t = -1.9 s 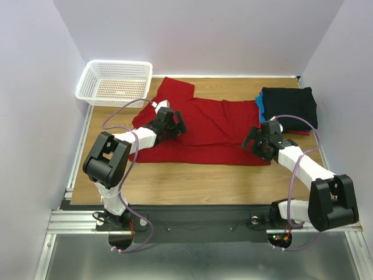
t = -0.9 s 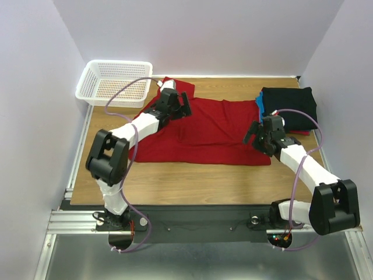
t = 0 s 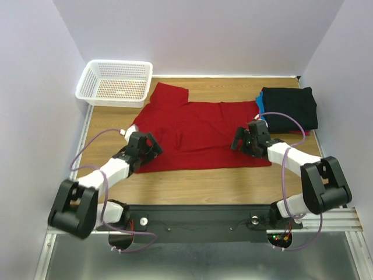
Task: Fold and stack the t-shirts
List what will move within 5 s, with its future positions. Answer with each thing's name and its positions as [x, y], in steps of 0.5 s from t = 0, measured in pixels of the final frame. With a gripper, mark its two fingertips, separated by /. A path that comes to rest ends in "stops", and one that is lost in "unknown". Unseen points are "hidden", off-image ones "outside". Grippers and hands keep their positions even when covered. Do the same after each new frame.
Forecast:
red t-shirt: [196, 132] [198, 140] [198, 142] [195, 143] [192, 144] stops
robot's left gripper: [147, 159]/[162, 149] [144, 177]/[157, 164] [150, 155]/[165, 144] [140, 161]/[152, 147] [128, 173]/[137, 155] [145, 125]/[162, 115] [163, 85]/[180, 81] [155, 88]/[170, 83] [157, 95]/[172, 91] [158, 96]/[165, 93] [161, 97]/[161, 97]
robot's right gripper: [232, 147]/[249, 153] [233, 161]/[249, 168] [237, 147]/[254, 154] [241, 148]/[259, 155] [244, 148]/[262, 155] [241, 133]/[259, 140] [236, 129]/[254, 135] [236, 130]/[254, 136] [235, 133]/[253, 138] [235, 132]/[253, 138] [235, 117]/[253, 123]

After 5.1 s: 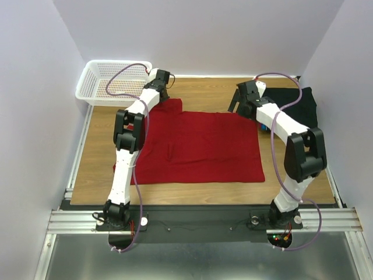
red t-shirt: [191, 145] [191, 146] [191, 146] [191, 146] [192, 151] [192, 155] [192, 156] stops
robot's left gripper: [161, 99]/[161, 99] [160, 96]/[160, 96] [161, 99]/[161, 99] [160, 102]/[160, 102] [156, 117]/[156, 117] [146, 129]/[146, 129] [146, 145]/[146, 145] [140, 164]/[157, 155] [153, 149]/[170, 141] [166, 157]/[182, 152] [168, 171]/[184, 167]
robot's right gripper: [235, 110]/[253, 116] [237, 107]/[252, 112] [243, 111]/[252, 115] [248, 115]/[248, 115] [252, 120]/[252, 120] [250, 126]/[250, 126] [252, 130]/[252, 130] [245, 145]/[262, 151] [232, 134]/[250, 140] [225, 142]/[243, 146] [227, 143]/[245, 147]

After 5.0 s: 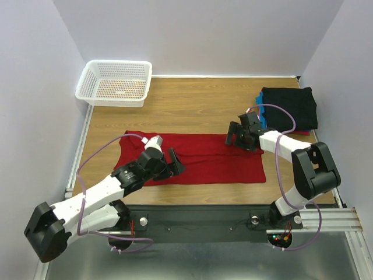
red t-shirt: [192, 158] [192, 158] [192, 158] [192, 158] [198, 153] [199, 146] [194, 143] [192, 142] stops
robot's left gripper: [168, 171]/[184, 167] [157, 154]/[175, 147] [142, 173]/[159, 162] [148, 163]/[164, 152] [162, 143]/[178, 134] [188, 113]/[203, 107] [195, 102]/[209, 96] [191, 100]/[205, 93] [170, 110]/[187, 104] [158, 184]/[172, 176] [162, 198]/[172, 193]
robot's right gripper: [227, 143]/[245, 147] [228, 140]/[245, 144] [228, 140]/[246, 145] [229, 137]/[247, 142] [228, 144]/[245, 149] [212, 171]/[228, 176] [184, 188]/[200, 189] [185, 185]/[201, 183] [194, 184]/[211, 182] [206, 191]/[223, 191] [209, 190]/[226, 193]

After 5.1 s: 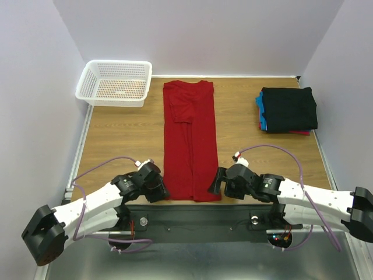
red t-shirt: [190, 141] [190, 141] [190, 141] [189, 127] [190, 120] stops
robot's left gripper: [164, 197]/[170, 194] [167, 196]/[168, 195] [168, 191]/[169, 191] [171, 157]/[172, 156] [171, 128]/[172, 128] [171, 121]/[172, 121] [163, 126]/[178, 118] [158, 144]/[172, 136] [159, 148]/[172, 140] [163, 148]/[170, 144] [166, 152]/[167, 152]
robot's right gripper: [209, 189]/[226, 193] [215, 195]/[223, 196] [217, 189]/[217, 189] [214, 152]/[214, 152] [212, 125]/[212, 125] [214, 119]/[214, 119] [209, 119]/[217, 122] [205, 124]/[221, 128] [204, 119]/[221, 122] [210, 125]/[227, 130] [213, 146]/[226, 152]

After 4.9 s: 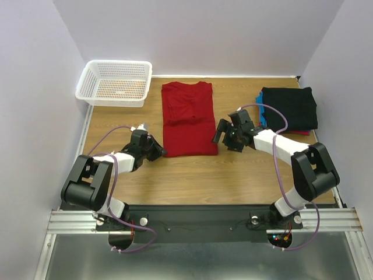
red t-shirt: [189, 120] [188, 122] [189, 130] [193, 148] [194, 136] [193, 134] [193, 132] stops
robot's left gripper: [166, 152]/[167, 151] [166, 154]/[167, 154] [170, 166]/[171, 166] [176, 177]/[176, 177] [177, 152]/[177, 152] [167, 136]/[168, 136] [165, 126]/[165, 126] [165, 124]/[165, 124] [159, 123]/[171, 113] [164, 124]/[176, 115] [167, 123]/[179, 114]
robot's right gripper: [212, 141]/[228, 148] [211, 152]/[220, 155] [220, 163]/[220, 163] [230, 166]/[230, 166] [229, 132]/[229, 132] [221, 113]/[221, 113] [217, 103]/[217, 103] [212, 105]/[213, 105] [205, 105]/[220, 109] [197, 108]/[198, 108] [202, 113]/[202, 113]

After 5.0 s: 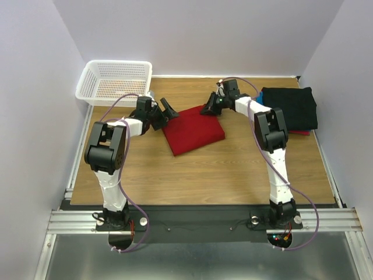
red t-shirt: [193, 130] [194, 130] [194, 130] [194, 130] [195, 129] [206, 127] [235, 117] [258, 107] [267, 97] [275, 97] [280, 98]
robot's left gripper: [167, 123]/[179, 114] [163, 114]/[176, 106] [147, 144]/[161, 136] [142, 152]/[156, 144] [140, 154]/[155, 145] [139, 154]/[154, 145] [140, 155]/[154, 146] stops
robot's right gripper: [202, 113]/[202, 113] [208, 101]/[215, 103] [210, 115]/[224, 115] [209, 126]/[218, 125] [209, 128]/[210, 128] [227, 124]/[227, 124] [251, 108]/[252, 108] [267, 94]/[268, 93] [280, 85]/[281, 85] [294, 86]/[295, 86] [307, 86]/[308, 86]

